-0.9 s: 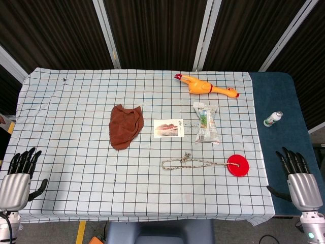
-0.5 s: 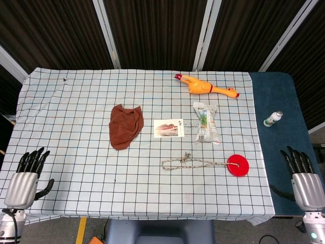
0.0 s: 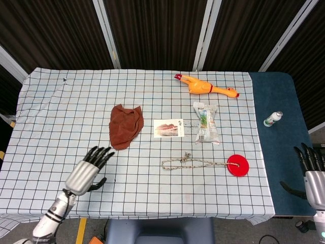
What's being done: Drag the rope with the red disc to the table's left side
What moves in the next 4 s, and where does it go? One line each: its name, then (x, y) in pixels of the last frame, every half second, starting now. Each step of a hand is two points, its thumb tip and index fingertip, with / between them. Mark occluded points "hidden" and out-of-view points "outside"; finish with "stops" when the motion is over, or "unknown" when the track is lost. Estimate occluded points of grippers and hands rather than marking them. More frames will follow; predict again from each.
red disc: (238, 166) (238, 166) (238, 166) (238, 166) (227, 167) (191, 168) (107, 163) (73, 165) (73, 165)
knotted beige rope: (192, 163) (192, 163) (192, 163) (193, 165) (183, 169) (148, 160) (57, 159) (25, 162) (48, 163)
left robot hand: (105, 178)/(114, 153) (149, 183)/(166, 163) (156, 179)/(172, 162) (154, 177)/(163, 168) (149, 175)/(154, 168) (112, 157)/(116, 151) (15, 165)/(17, 154) outside (41, 156)/(41, 141)
right robot hand: (281, 182)/(295, 147) (288, 181)/(305, 147) (294, 180)/(312, 146) (293, 180)/(312, 146) (291, 180)/(310, 146) (286, 178)/(304, 144) (279, 179)/(292, 144) stops

